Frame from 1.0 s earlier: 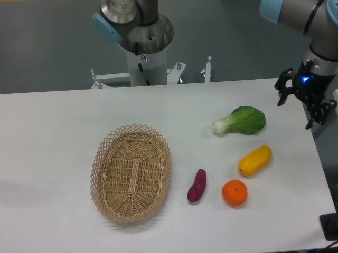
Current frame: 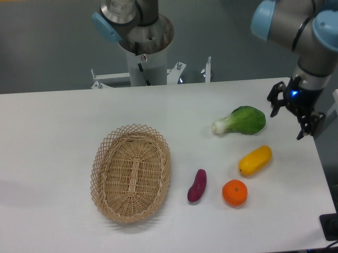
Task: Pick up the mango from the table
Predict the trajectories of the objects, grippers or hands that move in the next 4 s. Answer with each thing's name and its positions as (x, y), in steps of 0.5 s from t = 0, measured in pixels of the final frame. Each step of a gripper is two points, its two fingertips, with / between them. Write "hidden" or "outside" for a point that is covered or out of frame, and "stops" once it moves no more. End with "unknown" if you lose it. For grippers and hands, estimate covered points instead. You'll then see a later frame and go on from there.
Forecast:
yellow mango: (255, 161) (255, 161) (255, 161) (255, 161) (255, 161) (256, 161) (258, 165) (242, 168) (224, 168)
gripper: (298, 136)/(274, 116) (290, 159)/(266, 140) (276, 169)/(253, 150) (266, 170)/(245, 151) (262, 170)/(241, 152) (258, 167)/(249, 158) (269, 172)/(258, 163) (251, 174)/(237, 166) (224, 172)/(209, 164)

